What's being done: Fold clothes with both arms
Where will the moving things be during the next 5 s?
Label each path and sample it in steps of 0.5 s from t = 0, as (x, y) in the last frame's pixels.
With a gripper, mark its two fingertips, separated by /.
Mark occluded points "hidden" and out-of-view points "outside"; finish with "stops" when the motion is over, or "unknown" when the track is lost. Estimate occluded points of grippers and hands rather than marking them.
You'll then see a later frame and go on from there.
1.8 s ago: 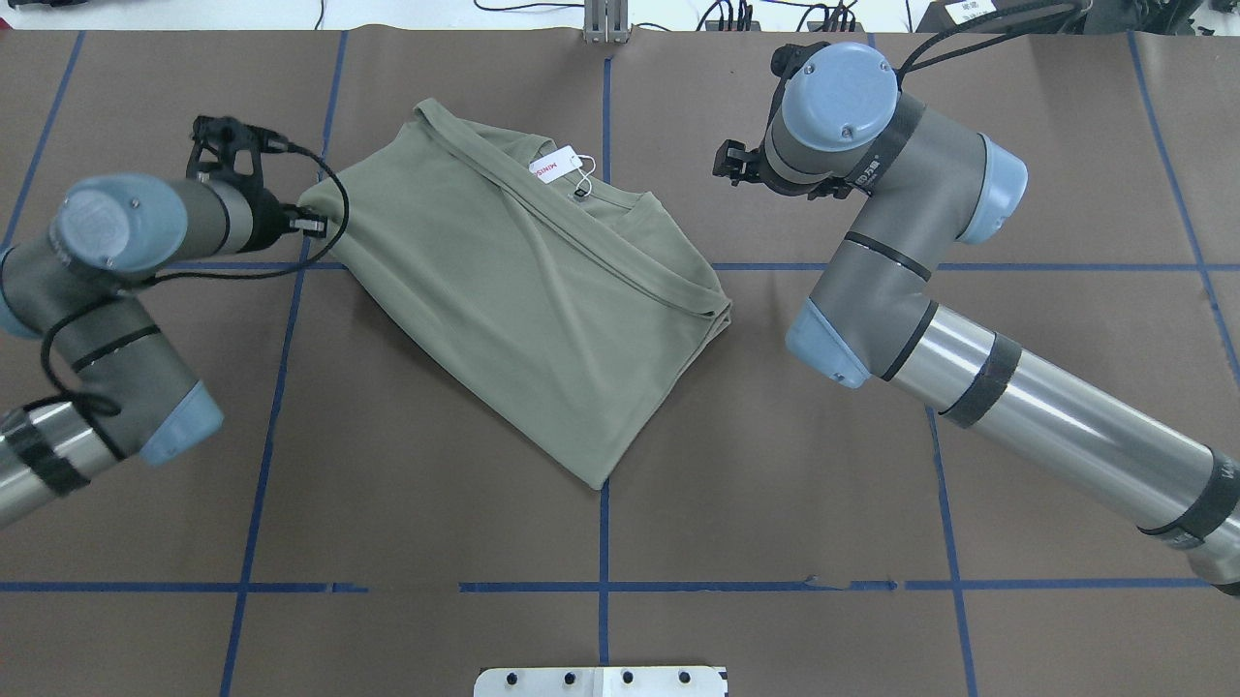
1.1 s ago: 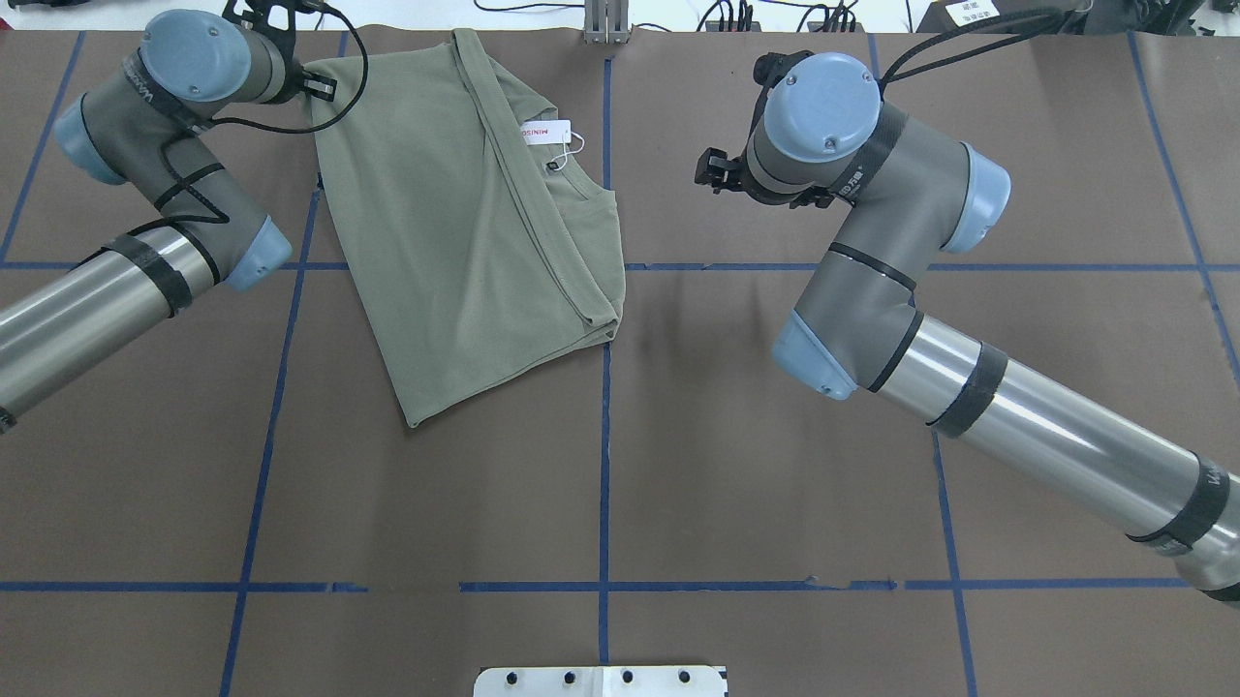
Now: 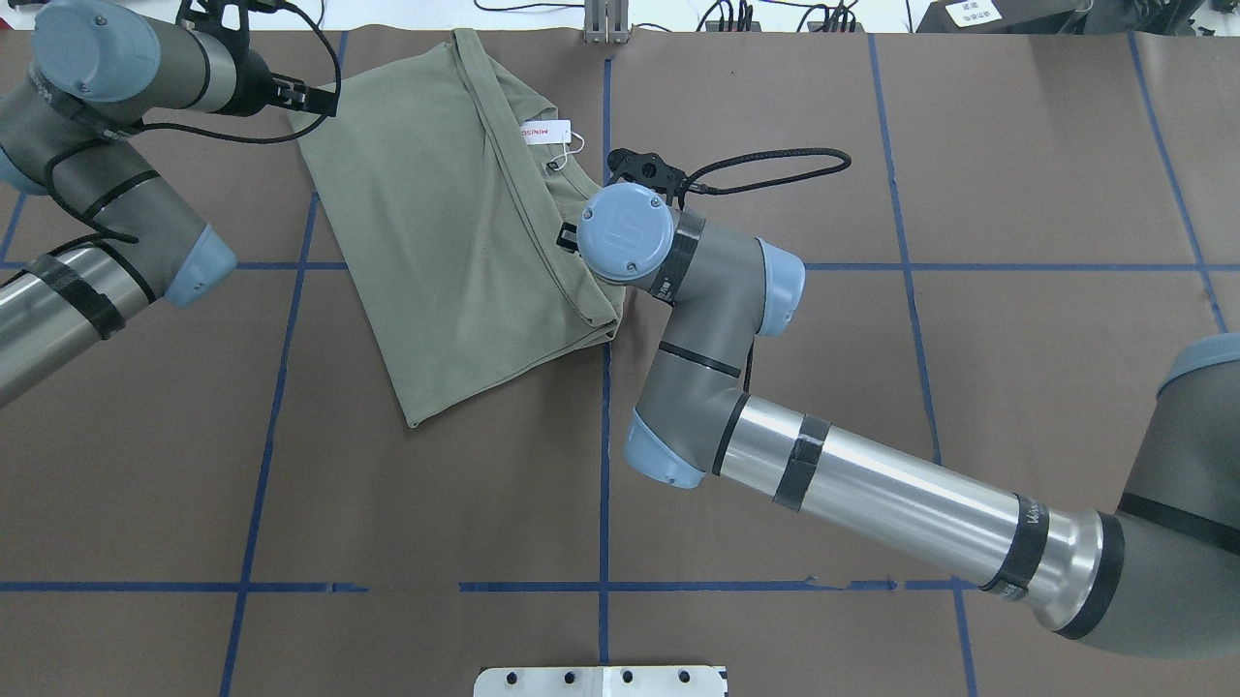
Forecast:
olive green shirt: (461, 225) (461, 225) (462, 225) (471, 235) (517, 278) (573, 335) (590, 354) stops
robot's left gripper: (270, 84)/(334, 104) (270, 88)/(334, 108) (268, 92)/(332, 111) (268, 92)/(331, 112) (271, 95)/(334, 114) (276, 99)/(338, 118) (280, 102)/(342, 121) stops
robot's right gripper: (592, 252)/(639, 269) (594, 266)/(635, 281) (613, 276)/(624, 280) (615, 278)/(616, 278) (680, 361)/(681, 361) (726, 453)/(727, 453) (718, 492)/(721, 492) (677, 471)/(732, 477) (626, 379)/(698, 379) (624, 343)/(688, 338) (635, 343)/(689, 336)

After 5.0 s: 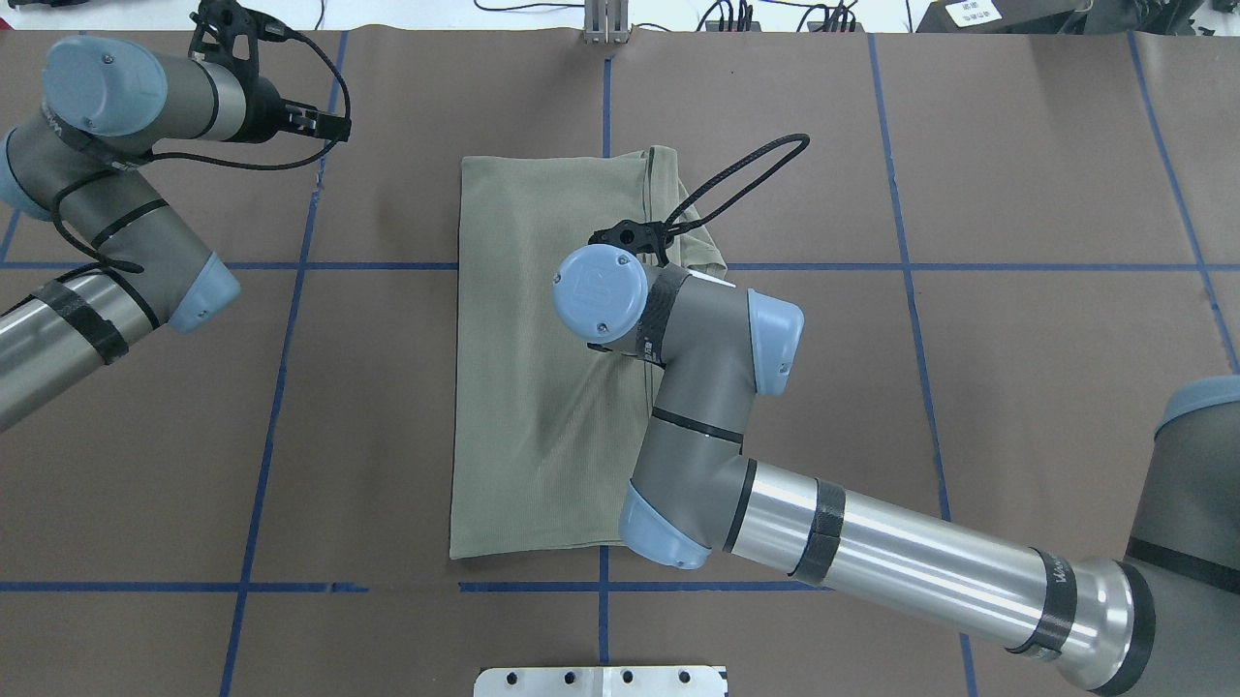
robot's right gripper: (635, 343)/(689, 336) (638, 343)/(688, 336) (644, 344)/(687, 336) (654, 341)/(685, 335) (674, 335)/(675, 334) (716, 340)/(719, 340) (706, 341)/(756, 330) (656, 368)/(730, 359) (639, 429)/(712, 426) (685, 460)/(760, 453) (694, 474)/(771, 466)

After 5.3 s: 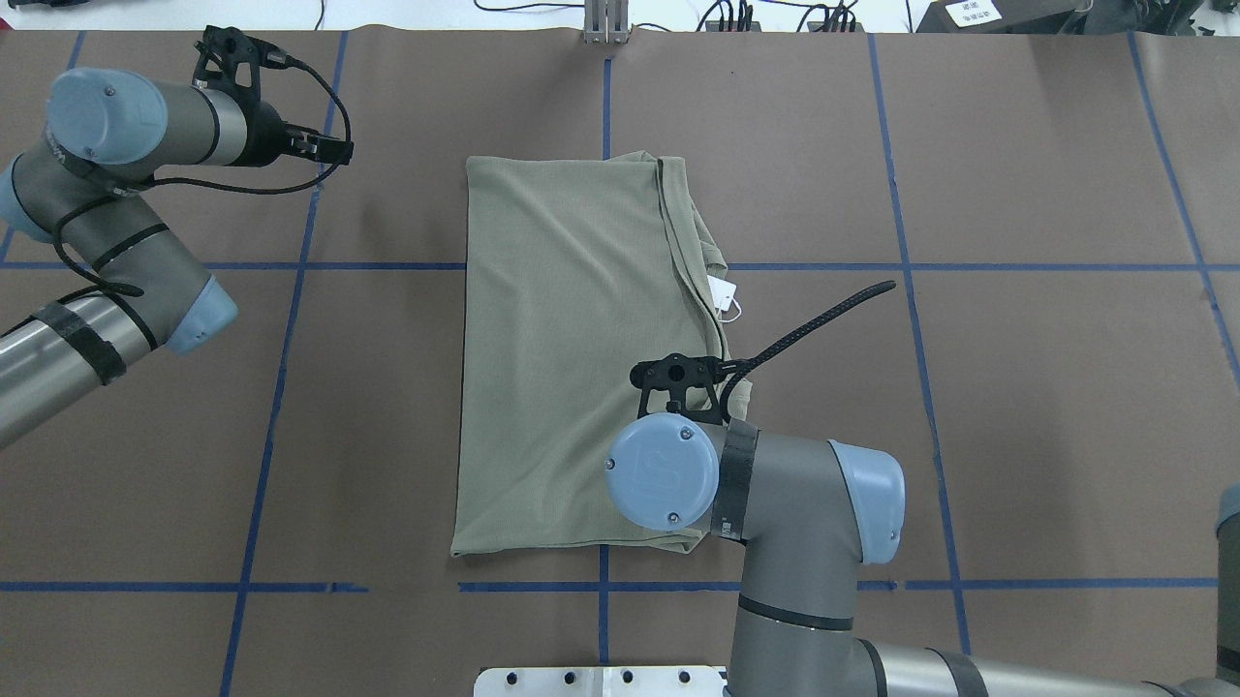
robot's right gripper: (662, 468)/(738, 463) (664, 466)/(715, 466) (702, 461)/(704, 461) (735, 457)/(737, 457) (728, 456)/(758, 455) (672, 386)/(749, 381) (645, 292)/(716, 283) (661, 278)/(728, 266) (674, 286)/(740, 273) (691, 284)/(756, 270) (754, 266)/(820, 247)

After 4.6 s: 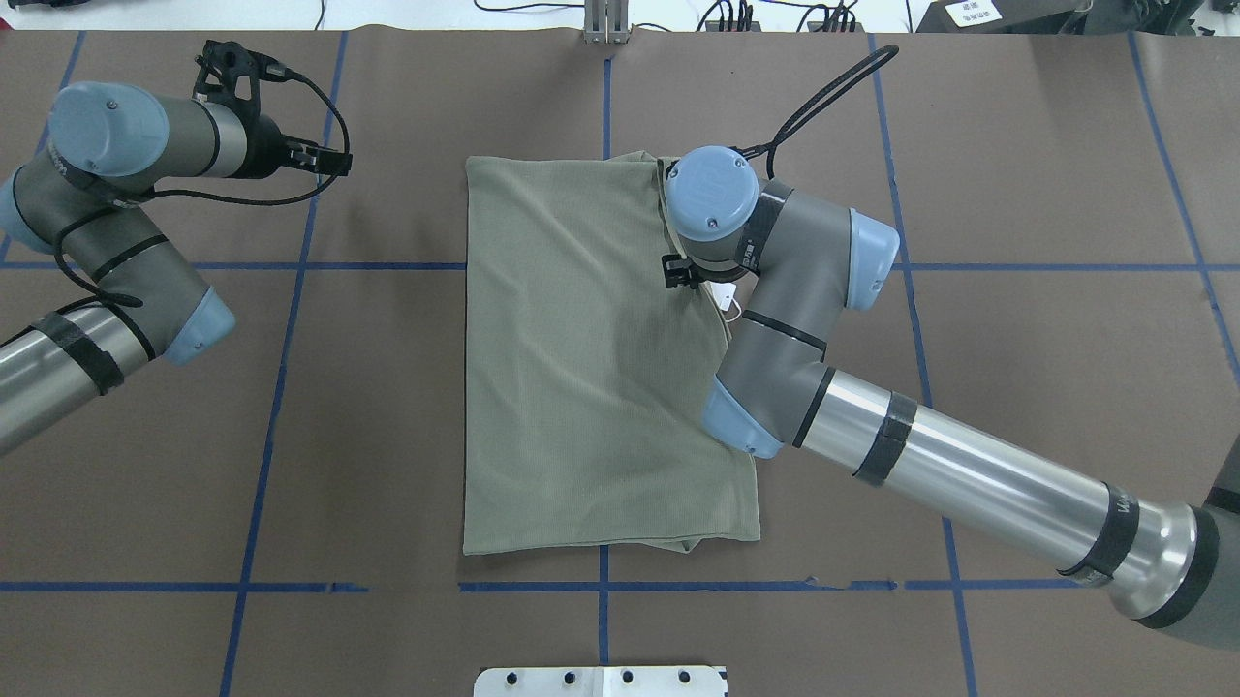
robot's left gripper: (290, 143)/(350, 161) (291, 143)/(350, 162) (309, 154)/(368, 165) (360, 267)/(415, 265) (394, 435)/(447, 418) (431, 513)/(474, 484) (454, 537)/(496, 507) (473, 543)/(511, 517) (497, 531)/(505, 525) stops
robot's right gripper: (696, 282)/(761, 267) (762, 264)/(828, 245) (753, 253)/(821, 239) (719, 303)/(788, 312) (715, 395)/(780, 427) (707, 433)/(764, 470) (706, 439)/(763, 476) (704, 442)/(761, 478) (698, 447)/(755, 483) (678, 458)/(741, 495) (665, 472)/(724, 513)

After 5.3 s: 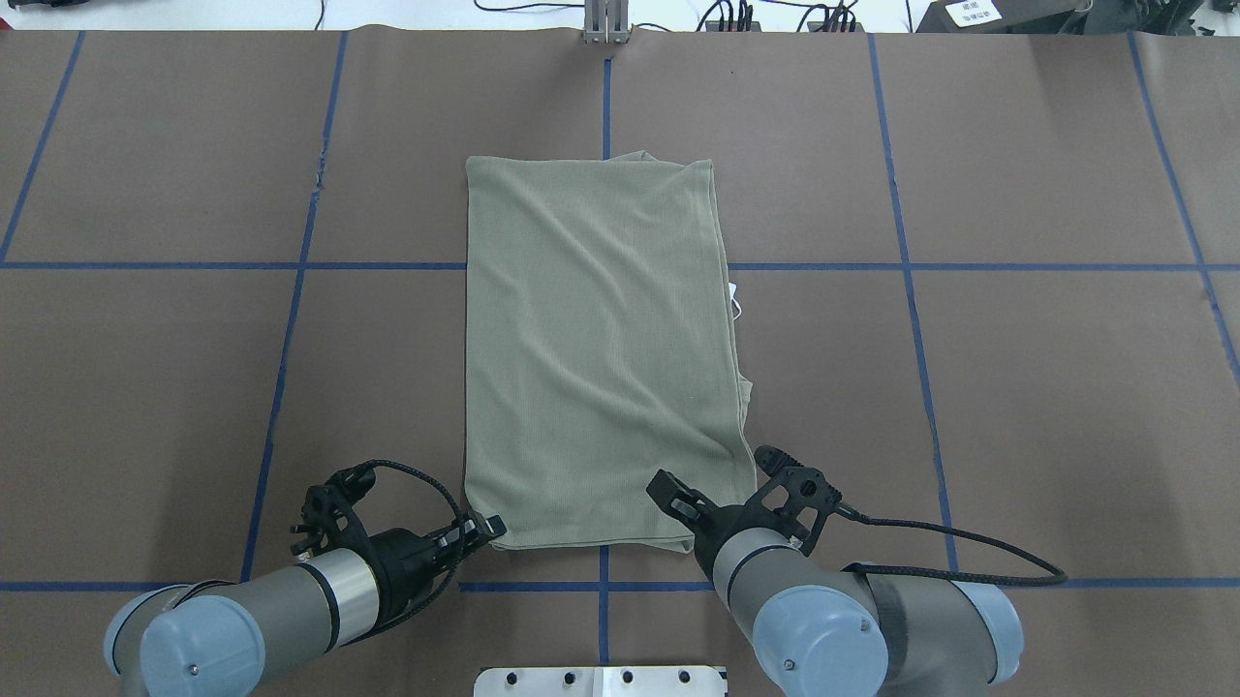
olive green shirt: (603, 356) (603, 356) (603, 356) (603, 356) (603, 356) (600, 373) (596, 402) (592, 406) (588, 396) (588, 390) (588, 385)
robot's left gripper: (501, 524)/(503, 523) (501, 523)/(503, 522) (501, 522)/(503, 521) (501, 522)/(503, 521) (501, 522)/(503, 521) (503, 519)/(505, 518) (491, 533)/(493, 532) (454, 518)/(457, 517) (492, 388)/(494, 387) (448, 311)/(450, 310) (461, 293)/(464, 292)
robot's right gripper: (666, 481)/(725, 521) (668, 492)/(728, 530) (669, 492)/(726, 528) (671, 493)/(718, 523) (676, 494)/(694, 507) (680, 491)/(683, 493) (688, 482)/(691, 485) (716, 483)/(720, 486) (682, 390)/(686, 392) (659, 322)/(662, 325) (659, 306)/(662, 308)

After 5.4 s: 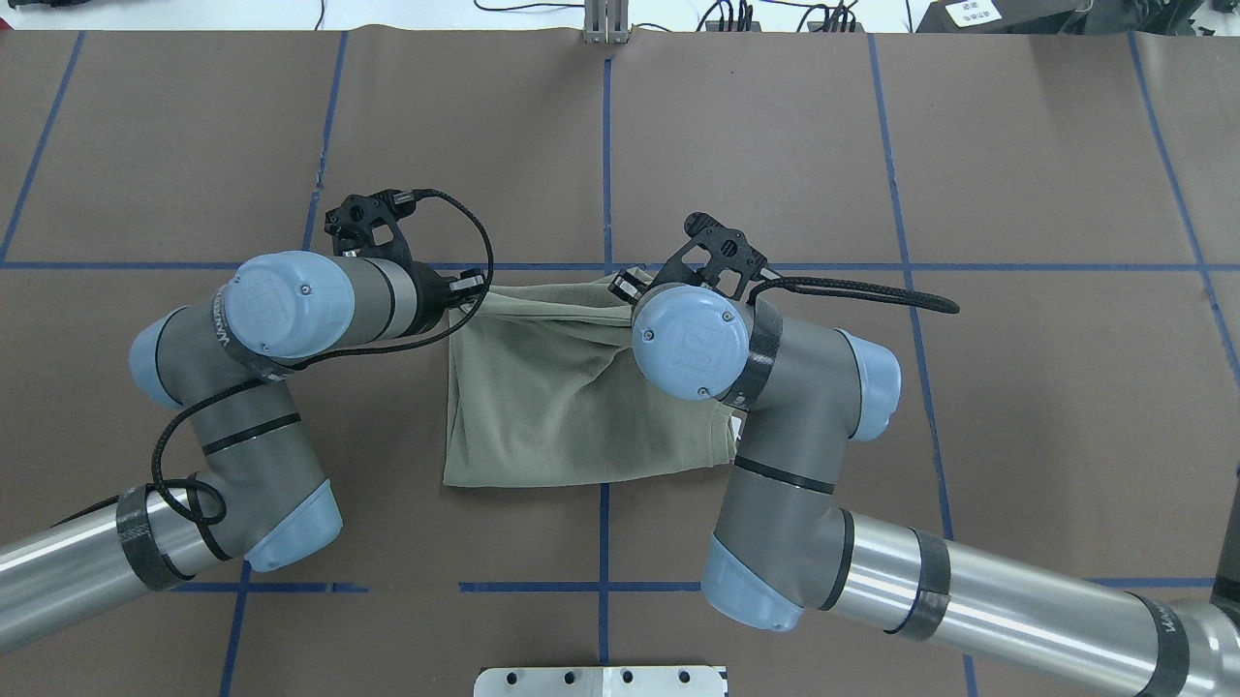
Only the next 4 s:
robot's left gripper: (467, 294)/(469, 293) (454, 296)/(484, 289) (431, 290)/(497, 282) stops
robot's right gripper: (657, 306)/(659, 308) (637, 290)/(665, 307) (591, 302)/(657, 333) (604, 327)/(669, 351) (626, 270)/(690, 292) (674, 204)/(737, 221) (620, 222)/(686, 241) (623, 267)/(678, 283) (643, 281)/(673, 289)

